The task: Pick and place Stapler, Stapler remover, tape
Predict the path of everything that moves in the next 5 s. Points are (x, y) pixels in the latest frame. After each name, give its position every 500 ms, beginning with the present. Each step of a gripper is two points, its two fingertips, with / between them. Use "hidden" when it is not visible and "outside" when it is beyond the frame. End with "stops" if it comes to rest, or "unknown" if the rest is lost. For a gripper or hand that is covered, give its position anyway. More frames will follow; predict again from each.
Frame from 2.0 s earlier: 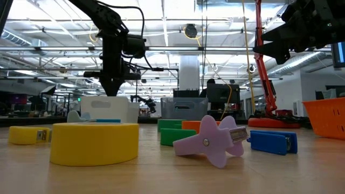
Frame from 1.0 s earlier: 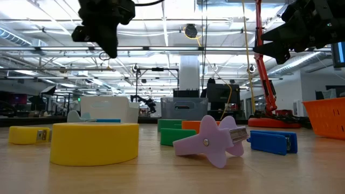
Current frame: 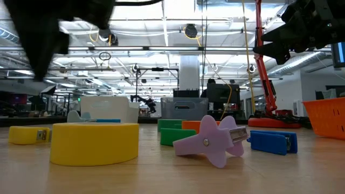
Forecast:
yellow mini stapler: (30, 135) (30, 135) (21, 135) (12, 135) (4, 135) (75, 41) (98, 51) (116, 75) hidden hidden hidden
robot's left gripper: (38, 81)/(33, 70) (42, 94)/(15, 90) (32, 134)/outside (31, 137)/(10, 142) outside (35, 56)/(34, 53) (104, 52)/(107, 52) (120, 74)/(123, 75) (121, 105)/(124, 106) (123, 109)/(126, 109) (123, 110)/(126, 111)

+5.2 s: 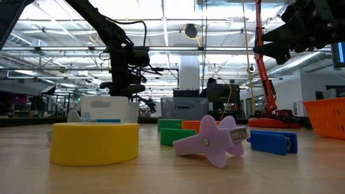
robot's left gripper: (123, 110)/(126, 111) (121, 110)/(127, 111) (129, 83)/(135, 82) (137, 57)/(140, 50) (146, 43)/(150, 32) (158, 65)/(157, 57) (177, 77)/(171, 69) (185, 103)/(182, 101) (179, 127)/(174, 131) (176, 138)/(172, 144) (175, 143)/(172, 149)

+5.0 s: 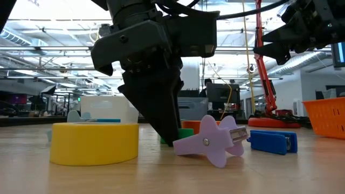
green mini stapler: (177, 137) (165, 119) (153, 102) (160, 52) (145, 39) (128, 51) (121, 84) hidden hidden hidden hidden
robot's left gripper: (175, 143)/(172, 149) (170, 147)/(169, 149) (148, 102)/(146, 102) (154, 49)/(154, 50) (144, 40)/(145, 41) (125, 50)/(127, 51) (121, 88)/(123, 89) (112, 107)/(114, 108) (122, 108)/(123, 109) stops

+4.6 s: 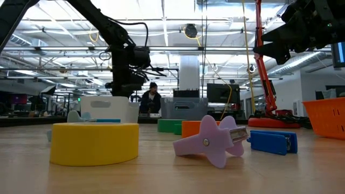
robot's left gripper: (123, 110)/(124, 111) (122, 110)/(125, 111) (119, 110)/(123, 112) (121, 85)/(125, 85) (143, 54)/(146, 49) (140, 49)/(146, 40) (178, 72)/(184, 65) (186, 103)/(186, 104) (186, 104)/(183, 106) (188, 116)/(185, 119) (188, 128)/(184, 133)

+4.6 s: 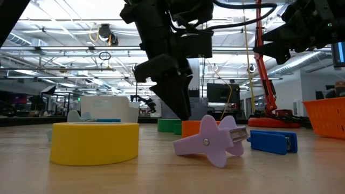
green mini stapler: (184, 130) (185, 123) (185, 115) (181, 95) (154, 40) (131, 61) (128, 83) hidden hidden hidden hidden
robot's left gripper: (189, 117)/(185, 120) (188, 128)/(185, 133) (186, 130)/(185, 131) (190, 92)/(190, 92) (153, 38)/(155, 39) (130, 63)/(132, 63) (130, 85)/(132, 85) (124, 93)/(126, 93) (119, 108)/(120, 108) (122, 110)/(125, 110) (122, 110)/(125, 110)

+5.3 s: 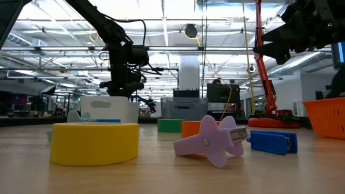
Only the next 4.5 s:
robot's left gripper: (121, 109)/(126, 110) (119, 102)/(127, 103) (140, 61)/(147, 56) (136, 40)/(142, 33) (117, 49)/(120, 47) (88, 51)/(89, 47) (70, 52)/(71, 47) (67, 50)/(67, 45) stops
robot's right gripper: (259, 41)/(253, 52) (259, 40)/(253, 52) (259, 40)/(253, 52) (259, 24)/(252, 42) outside outside outside/(239, 8) (256, 20)/(254, 55) (262, 56)/(264, 82) (252, 47)/(254, 75)

